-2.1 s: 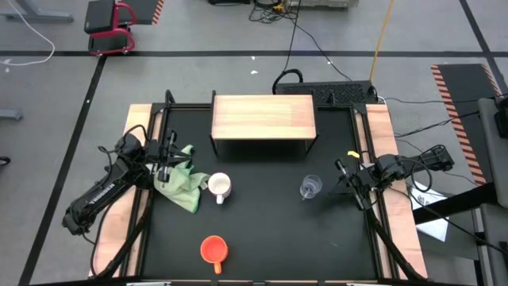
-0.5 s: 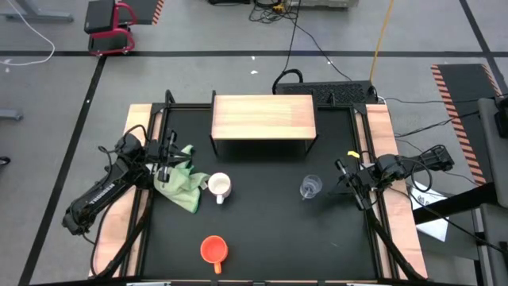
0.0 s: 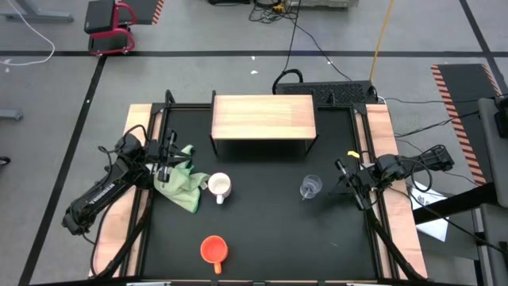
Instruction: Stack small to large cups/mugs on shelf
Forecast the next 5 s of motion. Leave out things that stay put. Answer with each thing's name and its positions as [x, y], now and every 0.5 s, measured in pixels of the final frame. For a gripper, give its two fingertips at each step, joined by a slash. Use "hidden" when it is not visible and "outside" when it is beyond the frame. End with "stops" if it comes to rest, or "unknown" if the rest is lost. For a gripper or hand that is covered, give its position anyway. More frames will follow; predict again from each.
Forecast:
right gripper: [329, 191]/[330, 193] [329, 191]/[330, 193] [329, 191]/[330, 193] [329, 191]/[330, 193] [329, 191]/[330, 193] [329, 191]/[330, 193] [329, 189]/[330, 191] [321, 172]/[321, 174] [317, 164]/[317, 166] [316, 166]/[316, 168] [314, 168]/[315, 170]

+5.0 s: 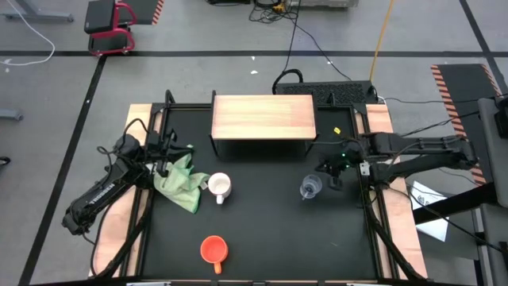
right gripper: [314, 168]/[315, 170] [313, 174]/[316, 176] [311, 174]/[317, 178] [309, 174]/[317, 180] [307, 175]/[316, 183] [305, 176]/[314, 185] stops

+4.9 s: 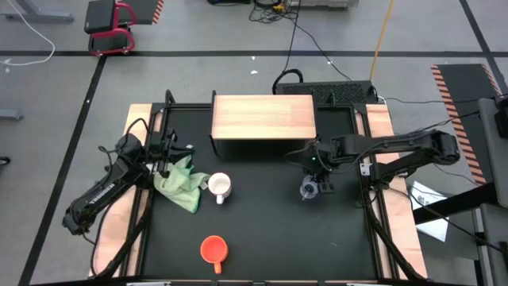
right gripper: [304, 175]/[312, 183] [303, 176]/[311, 184] [305, 176]/[312, 182] [306, 177]/[310, 180] [307, 177]/[310, 180] [306, 171]/[308, 173] [309, 166]/[311, 168] [315, 168]/[316, 170] [315, 171]/[316, 173] [310, 174]/[311, 176] [304, 174]/[305, 176]

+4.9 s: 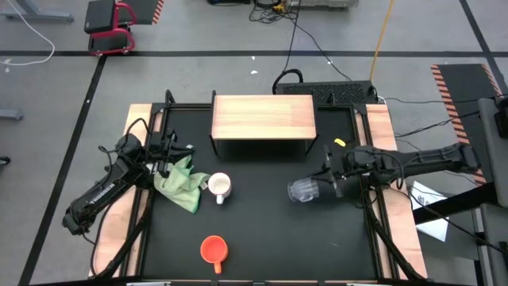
clear plastic measuring cup: [303, 190] [293, 178] [275, 160] [265, 144] [257, 127] [250, 114] [244, 105] [251, 103] [258, 111] [259, 113] [257, 117]
right gripper: [306, 176]/[307, 179] [295, 164]/[296, 167] [278, 146]/[278, 149] [268, 130]/[269, 132] [259, 113]/[260, 115] [252, 101]/[253, 103] [245, 92]/[247, 94] [252, 92]/[254, 94] [258, 101]/[260, 102] [259, 104]/[261, 105] [257, 107]/[260, 109]

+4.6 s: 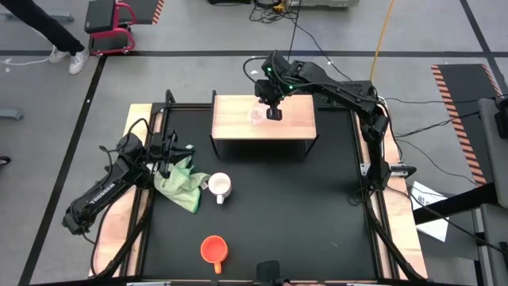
clear plastic measuring cup: [259, 114] [257, 118] [256, 122] [260, 122] [263, 122] stops
right gripper: [259, 104]/[261, 106] [257, 108]/[259, 109] [255, 111]/[257, 113] [258, 111]/[260, 113] [259, 112]/[263, 114] [256, 110]/[265, 117] [253, 110]/[264, 118] [259, 104]/[268, 112] [277, 103]/[283, 109] [299, 117]/[302, 120] [310, 135]/[311, 138]

